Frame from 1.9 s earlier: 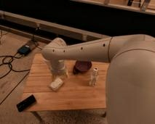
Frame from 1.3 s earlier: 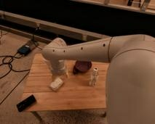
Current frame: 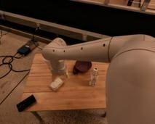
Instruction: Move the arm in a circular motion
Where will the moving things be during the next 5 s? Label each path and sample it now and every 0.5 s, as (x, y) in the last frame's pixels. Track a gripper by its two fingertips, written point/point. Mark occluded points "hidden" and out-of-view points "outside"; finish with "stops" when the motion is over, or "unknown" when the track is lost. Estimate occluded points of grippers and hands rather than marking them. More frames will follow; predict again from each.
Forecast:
robot's right gripper: (54, 82)/(69, 80) (54, 82)/(69, 80) (54, 82)/(69, 80) (54, 82)/(69, 80) (60, 75)/(75, 73) (62, 67)/(75, 65) (54, 65)/(67, 62) (44, 68)/(57, 64) (43, 74)/(57, 70) (53, 76)/(67, 73) (62, 71)/(75, 68)

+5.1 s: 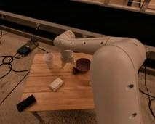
robot's right gripper: (62, 70)/(75, 68) (57, 66)/(70, 63) (48, 69)/(60, 65) (42, 76)/(55, 70) (44, 80)/(58, 74) (55, 79)/(69, 75) (63, 73)/(76, 70) (64, 67)/(77, 64) (56, 63)/(68, 60) (45, 68)/(58, 64) (39, 77)/(52, 71)

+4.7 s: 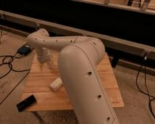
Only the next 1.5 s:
robot's right gripper: (41, 72)/(54, 67) (39, 79)/(53, 73) (47, 80)/(62, 76) (53, 77)/(67, 74)

